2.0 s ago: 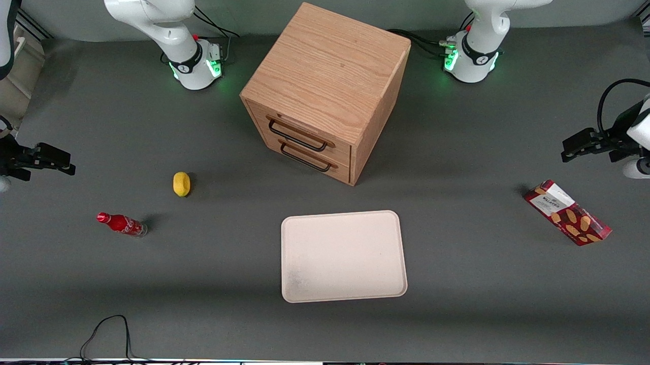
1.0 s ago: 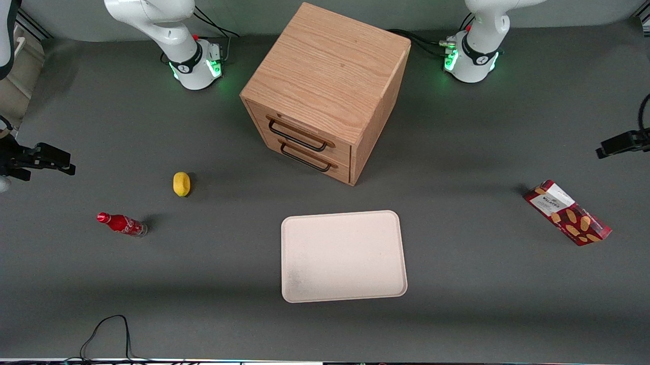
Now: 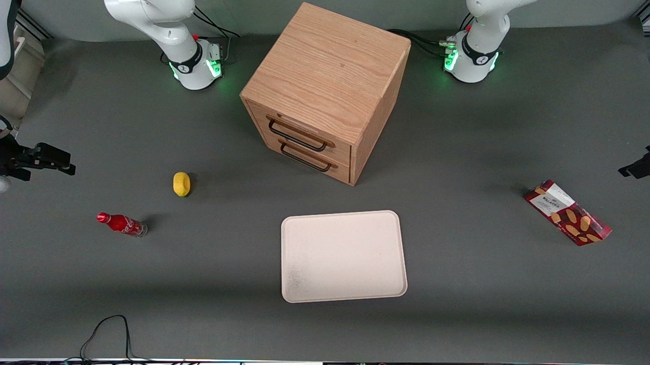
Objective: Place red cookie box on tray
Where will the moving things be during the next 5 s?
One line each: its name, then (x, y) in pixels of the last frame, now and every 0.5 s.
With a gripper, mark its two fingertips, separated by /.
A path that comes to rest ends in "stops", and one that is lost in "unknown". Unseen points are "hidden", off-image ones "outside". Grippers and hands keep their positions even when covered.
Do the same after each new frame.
red cookie box: (568, 213) (568, 213) (568, 213) (568, 213) (568, 213) (592, 201) (619, 188) (647, 161) (602, 190) (497, 216) (424, 226)
gripper: (622, 173)/(648, 152) (590, 200)/(610, 180) (567, 210)/(585, 193) (563, 214)/(580, 197) (567, 213)/(574, 205) (578, 209)/(578, 209) (626, 185)/(627, 185) outside (611, 186)/(612, 186) (490, 219)/(491, 218) (416, 219)/(417, 219)

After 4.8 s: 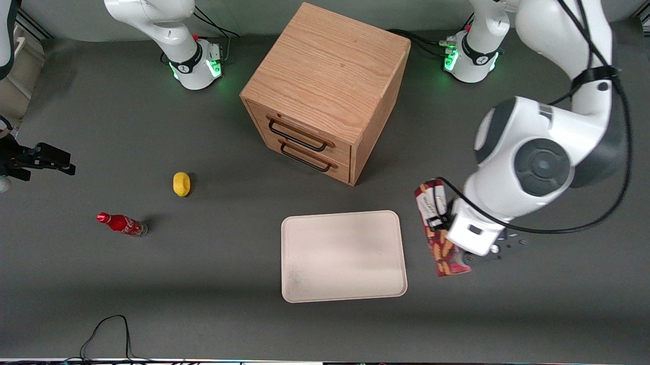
red cookie box: (443, 227) (399, 224) (395, 237) (392, 249) stops
gripper: (444, 225)/(445, 225) (399, 220)/(400, 220) (390, 241)/(391, 241) (392, 247)/(393, 247) (392, 250)/(392, 250) (386, 251)/(403, 249) (386, 232)/(419, 228) (411, 186)/(451, 181) (468, 161)/(512, 158) (546, 160)/(590, 161) (558, 161)/(600, 162)

